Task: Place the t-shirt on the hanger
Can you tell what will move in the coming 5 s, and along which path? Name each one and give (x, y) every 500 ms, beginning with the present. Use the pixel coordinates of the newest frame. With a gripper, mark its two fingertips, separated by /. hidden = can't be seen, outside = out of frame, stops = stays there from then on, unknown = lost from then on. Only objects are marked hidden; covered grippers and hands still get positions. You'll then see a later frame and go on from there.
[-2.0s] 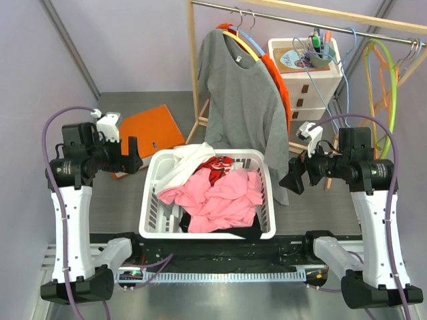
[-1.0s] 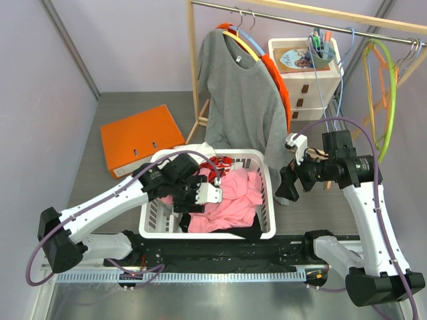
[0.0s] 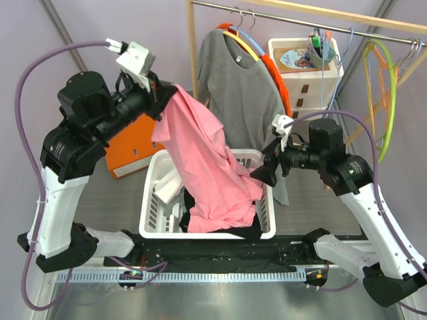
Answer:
pink t-shirt: (208, 167) (206, 166) (204, 176) (203, 173) (211, 168) (238, 167) (228, 188) (220, 201) (218, 198) stops
robot's left gripper: (175, 85)/(176, 85) (151, 51)/(153, 51) (166, 100)/(167, 100) (177, 133)/(177, 134) (187, 130)/(188, 131) (207, 152)/(208, 153) (155, 149)/(166, 152) (155, 159)/(171, 166) (186, 179)/(193, 201) (211, 181)/(211, 200) (202, 189)/(202, 190)
robot's right gripper: (251, 174)/(262, 153) (229, 185)/(237, 162) (248, 207)/(251, 182) (242, 209)/(240, 196) (243, 154)/(243, 154) (272, 119)/(272, 119) (195, 154)/(195, 154) (205, 183)/(214, 161) (246, 213)/(249, 196) (255, 200)/(255, 199) (260, 177)/(260, 176)

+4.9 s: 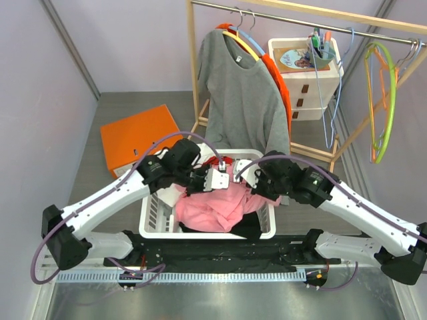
pink t-shirt: (219, 200) (214, 194) (213, 196) (213, 196) (213, 189) (213, 182) (215, 182) (211, 144) (208, 113) (209, 154) (210, 191)
robot's left gripper: (212, 190)/(212, 191) (166, 179)/(166, 179) (149, 182)/(147, 200) (170, 172)/(177, 186) (172, 175)/(180, 185) (172, 160)/(173, 160) (165, 162)/(165, 163) (147, 72)/(148, 73) (119, 71)/(120, 72) (163, 165)/(163, 166) (161, 196)/(162, 198)
robot's right gripper: (259, 188)/(259, 188) (266, 167)/(266, 167) (264, 185)/(267, 177) (253, 188)/(258, 173) (249, 183)/(255, 171) (253, 154)/(253, 153) (270, 150)/(270, 150) (270, 69)/(270, 68) (298, 65)/(298, 65) (253, 160)/(254, 160) (257, 193)/(258, 190)

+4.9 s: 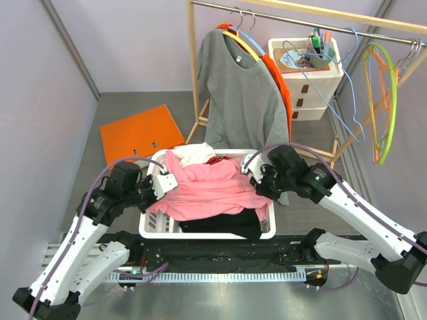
light blue wire hanger: (329, 83) (329, 83) (329, 83) (329, 83) (329, 83) (325, 82) (326, 75) (323, 87) (292, 126) (268, 163) (264, 173)
robot's left gripper: (160, 197)/(161, 198) (159, 178)/(169, 202) (166, 156)/(180, 181) (175, 153)/(188, 177) (175, 155)/(188, 179) (176, 155)/(188, 179) (177, 154)/(189, 178) (177, 154)/(189, 178) (173, 163)/(185, 188) (167, 172)/(181, 181) (172, 180)/(185, 184)
robot's right gripper: (258, 193)/(258, 192) (258, 187)/(269, 161) (328, 118)/(368, 104) (320, 86)/(354, 81) (339, 93)/(373, 89) (336, 94)/(339, 93) (338, 89)/(338, 89) (340, 99)/(341, 99) (343, 152)/(343, 151) (285, 150)/(285, 150) (284, 174)/(284, 174)

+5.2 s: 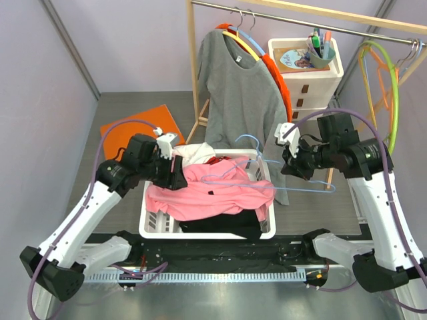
light blue wire hanger: (265, 173) (261, 173) (254, 177) (253, 177) (250, 175) (247, 176) (239, 175) (227, 173) (213, 172) (209, 174) (208, 176)
robot's left gripper: (175, 180)/(187, 184) (180, 184)/(185, 186) (182, 187)/(183, 187) (181, 187)/(182, 187) (180, 188)/(181, 188) (179, 190)/(180, 191) (186, 183)/(187, 184) (189, 173)/(190, 174) (196, 166)/(197, 166) (184, 161)/(199, 178) (169, 164)/(176, 185)
robot's right gripper: (282, 171)/(282, 170) (279, 170)/(279, 170) (271, 173)/(271, 173) (272, 175)/(272, 174) (268, 170)/(268, 169) (265, 170)/(265, 169) (258, 171)/(259, 170) (245, 170)/(245, 169) (230, 175)/(230, 174) stops

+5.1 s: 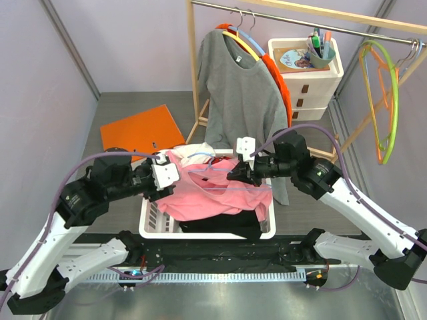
pink t-shirt: (209, 189) (208, 191) (206, 192) (206, 192) (206, 192) (205, 192) (204, 191) (202, 191) stops
light blue wire hanger: (208, 177) (204, 179) (197, 183) (192, 189) (191, 190) (187, 188) (184, 185) (188, 181) (195, 176) stops
robot's left gripper: (171, 166)/(177, 185) (187, 177)/(188, 179) (196, 177)/(196, 178) (190, 189)/(190, 190) (189, 191)/(189, 192) (183, 189)/(183, 190) (170, 182)/(170, 183) (188, 173)/(188, 174) (193, 177)/(193, 178) (192, 163)/(192, 164) (195, 169)/(195, 170)
robot's right gripper: (227, 177)/(227, 176) (222, 179)/(222, 178) (216, 178)/(217, 175) (222, 173)/(234, 151) (228, 186)/(240, 167) (232, 176)/(237, 170) (246, 172)/(247, 172) (237, 162)/(237, 161) (238, 159)/(239, 159) (240, 164)/(240, 164) (235, 164)/(235, 164)

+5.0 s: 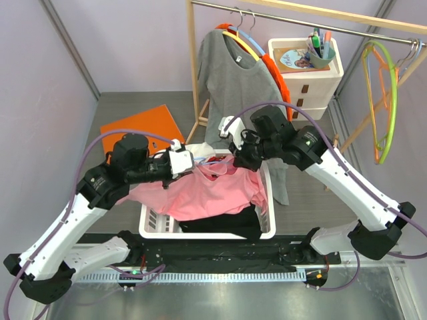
pink t-shirt: (201, 189) (199, 189) (198, 190) (206, 189) (215, 188) (217, 188) (211, 187) (201, 189) (212, 187) (228, 179) (248, 163)
light blue wire hanger: (193, 173) (195, 173) (195, 173) (205, 171) (217, 170) (220, 168) (213, 164) (202, 167) (214, 168) (234, 156) (263, 133)
robot's left gripper: (195, 169)/(195, 170) (199, 170)/(199, 171) (202, 171)/(202, 172) (190, 169)/(192, 176) (171, 172)/(173, 177) (185, 150)/(192, 172) (209, 155)/(210, 157) (197, 159)/(198, 161) (209, 160)/(209, 161) (208, 154)/(209, 163) (165, 107)/(187, 141)
robot's right gripper: (234, 164)/(235, 164) (228, 168)/(228, 166) (221, 171)/(222, 166) (228, 166)/(228, 166) (241, 165)/(241, 164) (245, 165)/(246, 164) (240, 160)/(241, 160) (254, 182)/(262, 158) (243, 176)/(247, 156) (243, 167)/(243, 166) (321, 147)/(322, 147)

